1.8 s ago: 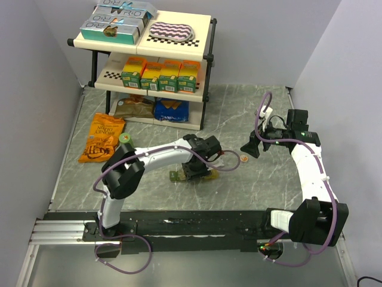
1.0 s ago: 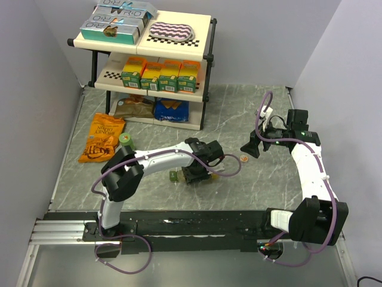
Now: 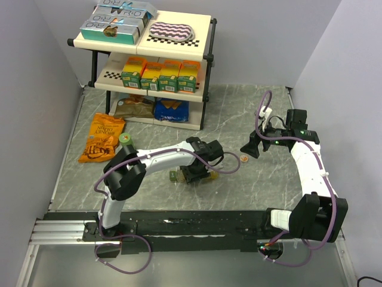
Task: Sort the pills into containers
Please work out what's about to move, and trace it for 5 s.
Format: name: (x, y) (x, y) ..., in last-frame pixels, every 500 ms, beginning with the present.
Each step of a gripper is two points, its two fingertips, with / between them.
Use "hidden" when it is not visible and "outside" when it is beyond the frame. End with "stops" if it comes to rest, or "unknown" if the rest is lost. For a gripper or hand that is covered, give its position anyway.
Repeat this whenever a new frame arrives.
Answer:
clear pill bottle: hidden hidden hidden hidden (181, 168) (176, 171) (173, 174) (175, 177) (179, 180) (188, 184) (195, 184)
small orange bottle cap: (244, 158) (244, 158) hidden hidden (244, 158) (244, 158) (244, 158) hidden (222, 161) (217, 171) (212, 174)
robot's left gripper: (182, 172)/(186, 182) (183, 171)/(187, 182) (181, 168)/(186, 178) (180, 165)/(186, 175) (183, 162)/(189, 174) (177, 161)/(183, 175) (176, 166)/(181, 180) (177, 168)/(181, 182) (184, 175)/(187, 189) (193, 179)/(195, 193) (198, 181)/(199, 194)
robot's right gripper: (241, 149)/(250, 135) (241, 150)/(250, 136) (241, 149)/(250, 136) (240, 151)/(249, 137) (240, 151)/(247, 134) (238, 161)/(247, 148) (239, 164)/(248, 152) (241, 161)/(246, 156) (231, 161)/(234, 154) (215, 179)/(211, 168) (208, 184)/(202, 172)

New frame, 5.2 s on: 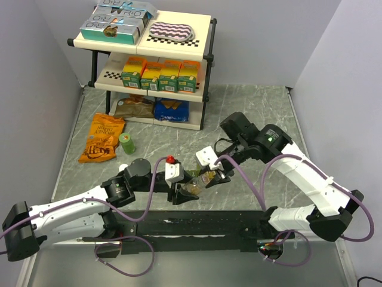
clear pill bottle: (198, 184) (196, 184) (192, 183) (187, 176) (191, 172) (194, 178) (194, 178) (189, 169) (187, 159) (192, 163) (198, 174)
small orange bottle cap: (211, 175) (207, 176) (201, 174) (194, 168) (198, 166) (201, 173) (200, 172) (194, 162) (191, 152) (196, 158) (202, 170)
robot's left gripper: (198, 183)/(199, 196) (199, 187)/(199, 199) (193, 182)/(195, 195) (188, 174)/(192, 185) (193, 169)/(197, 181) (197, 176)/(198, 190) (197, 178)/(198, 192) (190, 167)/(195, 179) (187, 155)/(195, 165) (194, 158)/(200, 171) (203, 172)/(205, 186)
robot's right gripper: (205, 187)/(199, 176) (204, 189)/(198, 179) (197, 186)/(193, 176) (190, 176)/(190, 168) (197, 179)/(190, 158) (210, 187)/(196, 163) (203, 182)/(196, 171) (193, 171)/(190, 161) (188, 159)/(189, 149) (208, 172)/(199, 145) (203, 185)/(187, 163)

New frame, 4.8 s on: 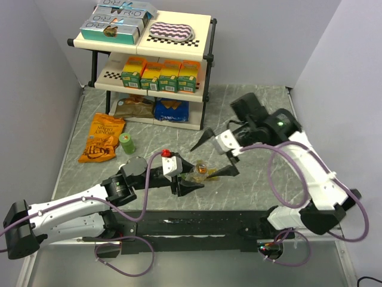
clear pill bottle: (198, 173) (198, 176) (196, 178) (191, 165) (191, 157) (193, 172) (195, 178) (194, 179) (189, 162) (188, 154) (191, 173)
small orange bottle cap: (202, 169) (203, 172) (202, 173) (195, 158) (194, 151) (197, 167) (200, 174) (200, 175) (193, 154) (190, 146) (195, 168)
robot's left gripper: (202, 171)/(204, 184) (203, 174)/(204, 188) (200, 175)/(202, 188) (192, 161)/(198, 173) (192, 150)/(200, 161) (199, 171)/(202, 184) (200, 177)/(202, 191) (199, 176)/(200, 190) (189, 156)/(196, 167) (189, 148)/(198, 158) (196, 170)/(198, 184)
robot's right gripper: (206, 177)/(191, 152) (202, 185)/(189, 167) (201, 182)/(194, 172) (192, 168)/(190, 158) (194, 164)/(193, 146) (212, 179)/(198, 152) (201, 185)/(188, 169) (201, 184)/(192, 173) (190, 164)/(189, 153) (193, 166)/(191, 145) (212, 184)/(197, 158)

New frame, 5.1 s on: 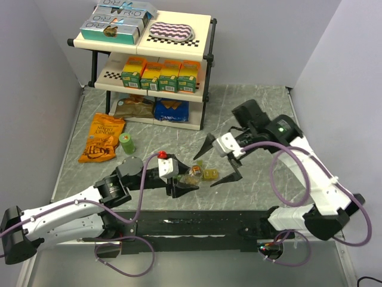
clear pill bottle: (192, 176) (194, 179) (191, 175) (192, 177) (194, 179) (193, 175) (191, 167) (190, 161) (193, 159) (195, 160) (222, 158)
small orange bottle cap: (196, 170) (200, 175) (196, 169) (198, 171) (200, 174) (198, 170) (195, 160) (194, 153) (196, 152) (198, 154) (224, 150)
robot's left gripper: (197, 173)/(199, 186) (200, 178)/(201, 192) (191, 161)/(196, 173) (193, 146)/(203, 155) (200, 172)/(202, 186) (201, 180)/(201, 193) (197, 174)/(199, 187) (192, 153)/(200, 162) (196, 156)/(203, 167) (198, 159)/(204, 170) (182, 151)/(195, 171)
robot's right gripper: (209, 186)/(194, 160) (201, 187)/(193, 176) (190, 166)/(188, 155) (191, 153)/(196, 137) (212, 178)/(199, 151) (206, 191)/(193, 174) (196, 178)/(192, 167) (192, 161)/(193, 146) (196, 166)/(194, 149) (194, 161)/(192, 152) (218, 153)/(222, 147)

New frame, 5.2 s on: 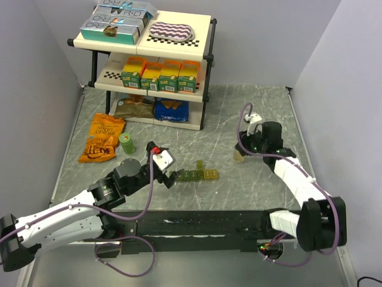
clear pill bottle: (239, 154) (251, 152) stops
small orange bottle cap: (242, 146) hidden (256, 146) hidden (256, 146) (256, 146) (256, 146) (256, 146) (256, 146) hidden hidden
robot's left gripper: (169, 149)/(183, 169) (163, 153)/(177, 172) (161, 153)/(175, 173) (172, 170)/(178, 192) (173, 177)/(173, 197) (177, 169)/(177, 187) (179, 173)/(179, 181) (179, 173)/(179, 181) (179, 173)/(179, 182) (181, 172)/(181, 180) (182, 170)/(184, 178)
robot's right gripper: (236, 146)/(244, 143) (252, 141)/(260, 141) (247, 140)/(263, 136) (218, 176)/(215, 156) (202, 168)/(200, 152) (199, 168)/(200, 157) (197, 160)/(199, 153) (195, 156)/(197, 154) (196, 158)/(198, 157) (197, 160)/(197, 160) (200, 166)/(201, 166)

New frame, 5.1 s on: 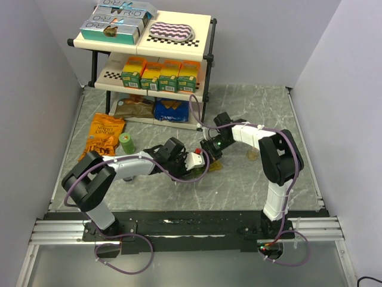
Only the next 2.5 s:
robot's left gripper: (182, 170)/(184, 177) (182, 169)/(184, 177) (182, 169)/(184, 177) (179, 166)/(183, 178) (176, 153)/(185, 172) (148, 130)/(167, 140)
robot's right gripper: (201, 167)/(202, 167) (204, 169)/(204, 169) (204, 166)/(204, 166) (212, 149)/(212, 149) (226, 140)/(230, 135) (250, 128)/(269, 117)

